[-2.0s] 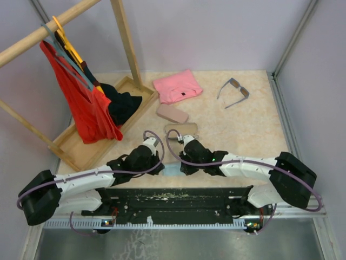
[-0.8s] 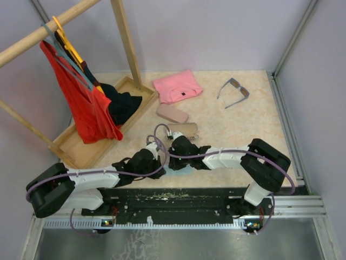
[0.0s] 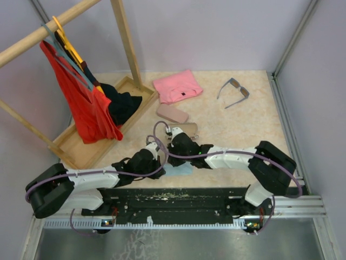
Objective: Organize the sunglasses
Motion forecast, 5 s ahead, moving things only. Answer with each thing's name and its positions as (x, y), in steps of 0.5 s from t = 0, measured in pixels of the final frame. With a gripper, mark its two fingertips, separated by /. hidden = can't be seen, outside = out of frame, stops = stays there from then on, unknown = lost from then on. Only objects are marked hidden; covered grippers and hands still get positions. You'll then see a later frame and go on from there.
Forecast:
robot's left gripper: (165, 172)/(165, 172) (165, 172)/(165, 172) (165, 172)/(165, 172) (165, 172)/(165, 172) (163, 171)/(163, 171) (160, 161)/(165, 162) (162, 163)/(166, 164) (162, 163)/(166, 164) (164, 163)/(164, 163) stops
robot's right gripper: (168, 161)/(168, 161) (171, 170)/(171, 170) (169, 168)/(170, 168) (168, 162)/(168, 162) (171, 159)/(172, 158) (186, 157)/(191, 156) (191, 160)/(197, 159) (191, 159)/(197, 158) (189, 161)/(197, 160) (187, 162)/(194, 162) (186, 160)/(191, 160)

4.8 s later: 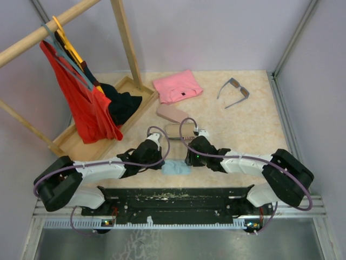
light blue cleaning cloth: (176, 167) (176, 167) (176, 167) (176, 167) (176, 167) (176, 167) (176, 167) (176, 168) (178, 164) (180, 152) (181, 141)
robot's left gripper: (164, 162)/(164, 162) (164, 162)/(164, 162) (164, 162)/(164, 162) (164, 162)/(164, 162) (164, 162)/(164, 162) (163, 162)/(165, 162) (162, 163)/(166, 163) (165, 163)/(165, 163) (165, 159)/(165, 159) (167, 150)/(167, 150) (169, 136)/(169, 136)
robot's right gripper: (186, 161)/(192, 161) (187, 160)/(192, 160) (187, 158)/(191, 160) (185, 161)/(188, 162) (187, 162)/(189, 163) (188, 163)/(188, 163) (188, 163)/(188, 163) (189, 163)/(189, 163) (190, 159)/(190, 159) (190, 145)/(191, 145) (193, 133)/(194, 133)

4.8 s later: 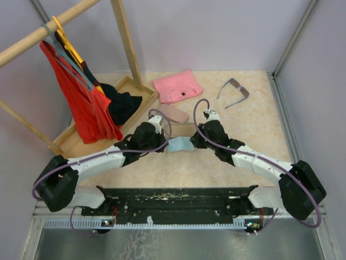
light blue cleaning cloth: (181, 144) (182, 138) (182, 134) (182, 131) stops
robot's left gripper: (167, 143)/(167, 143) (170, 134)/(170, 134) (170, 130)/(170, 130) (169, 128)/(169, 128) stops
robot's right gripper: (191, 139)/(191, 139) (195, 132)/(195, 132) (195, 129)/(196, 129) (193, 126)/(193, 126) stops

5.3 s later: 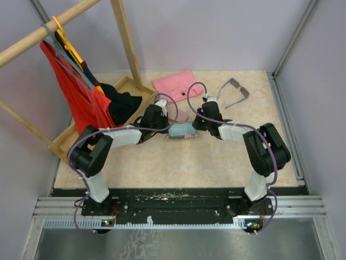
light blue cleaning cloth: (182, 129) (182, 129) (183, 129) (182, 129) (182, 130) (182, 130) (182, 130) (182, 131) (182, 133) (181, 136) (179, 139)
open patterned glasses case: (182, 131) (182, 130) (182, 129) (182, 130) (182, 131) (182, 131) (182, 131) (181, 132) (180, 133) (177, 136) (175, 138)
robot's left gripper: (169, 126)/(169, 126) (168, 126)/(169, 126) (168, 126)/(169, 126) (167, 126)/(169, 127) (165, 122)/(170, 123) (155, 132)/(160, 132) (148, 141)/(154, 141) (147, 142)/(153, 142) (147, 142)/(152, 142) stops
robot's right gripper: (193, 124)/(194, 124) (192, 124)/(195, 124) (193, 123)/(196, 124) (194, 119)/(198, 120) (198, 119)/(202, 119) (195, 114)/(199, 114) (194, 119)/(198, 119) (194, 123)/(198, 123) (193, 133)/(197, 133) (189, 141)/(193, 140) (186, 144)/(190, 143)

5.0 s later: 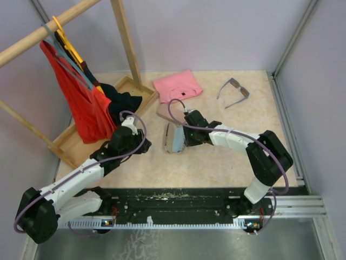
grey sunglasses: (235, 92) (235, 92) (235, 92) (235, 92) (235, 92) (229, 107) (221, 126) (213, 146) (210, 151) stops
robot's left gripper: (144, 143)/(150, 143) (142, 143)/(148, 143) (140, 142)/(148, 142) (142, 143)/(150, 143) (142, 143)/(150, 143) (142, 143)/(150, 143) (141, 143)/(150, 144) (139, 146)/(147, 147) (138, 148)/(147, 149) (137, 147)/(146, 148) (136, 145)/(146, 147)
robot's right gripper: (186, 144)/(190, 143) (194, 135)/(199, 135) (229, 105)/(238, 110) (233, 97)/(241, 102) (237, 101)/(241, 104) (241, 105)/(241, 106) (240, 120)/(240, 120) (224, 154)/(224, 155) (220, 157)/(224, 159) (217, 146)/(223, 147) (216, 126)/(224, 123)

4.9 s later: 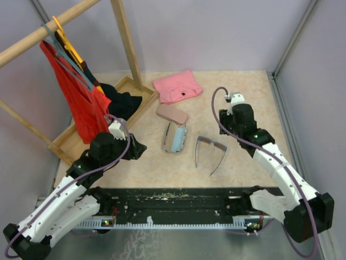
grey sunglasses: (210, 152) (210, 152) (210, 152) (210, 152) (210, 152) (210, 151) (208, 149) (208, 143) (207, 134) (209, 135) (211, 135)
robot's left gripper: (136, 145)/(146, 147) (137, 146)/(147, 148) (137, 146)/(147, 148) (137, 146)/(147, 148) (137, 146)/(147, 148) (137, 146)/(147, 148) (137, 146)/(147, 148) (137, 146)/(147, 148) (140, 147)/(149, 148) (164, 153)/(172, 156) (185, 146)/(194, 149)
robot's right gripper: (219, 125)/(228, 123) (212, 139)/(217, 133) (211, 139)/(214, 135) (211, 143)/(214, 139) (211, 143)/(214, 140) (212, 143)/(213, 142) (213, 142)/(213, 142) (216, 136)/(216, 136) (218, 132)/(218, 132) (219, 142)/(220, 142) (220, 139)/(220, 139)

